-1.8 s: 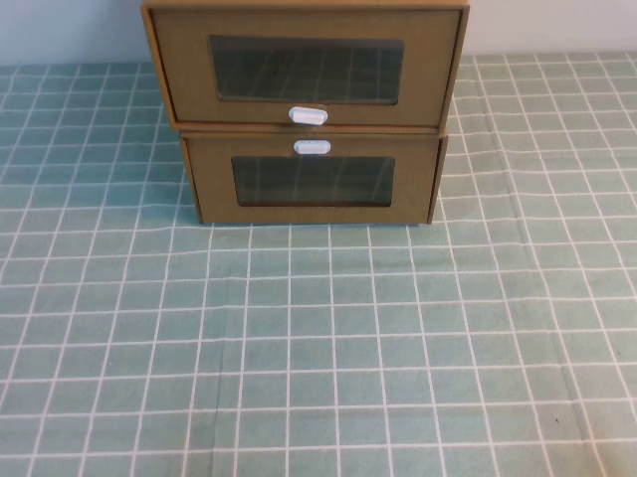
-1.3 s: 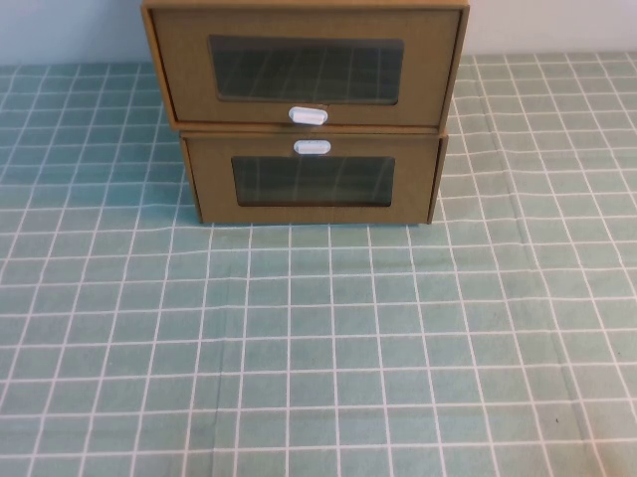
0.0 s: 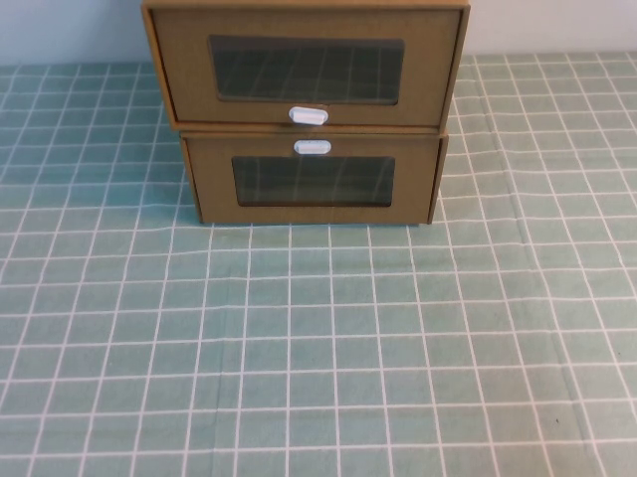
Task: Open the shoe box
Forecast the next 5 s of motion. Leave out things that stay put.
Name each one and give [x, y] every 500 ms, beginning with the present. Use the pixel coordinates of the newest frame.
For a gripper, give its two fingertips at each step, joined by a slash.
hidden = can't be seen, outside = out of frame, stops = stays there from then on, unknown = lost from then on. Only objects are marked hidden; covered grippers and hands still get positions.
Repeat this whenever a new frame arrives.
brown cardboard shoe box drawer: [307, 68] [307, 68] [307, 68] [307, 68] [308, 73] [311, 79] [315, 82] stops
right gripper: outside outside outside outside [470, 147]/[466, 156] [425, 116]/[419, 139] [353, 92]/[345, 131] [330, 109]/[324, 149] [331, 120]/[324, 156] [326, 121]/[320, 152] [323, 121]/[319, 144]

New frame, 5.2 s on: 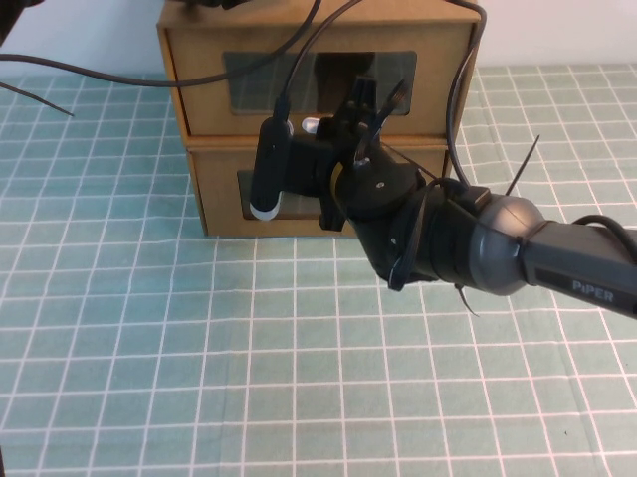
brown cardboard shoe box drawer: [320, 80] [316, 85] [312, 104] [310, 120] [310, 128] stops
right gripper: [322, 122]/[320, 139] [317, 130]/[316, 139] [317, 179]/[316, 189] [316, 219]/[315, 229] [321, 239]/[318, 254] [325, 244]/[313, 286] [334, 202]/[326, 258] [360, 146]/[373, 179] outside outside outside

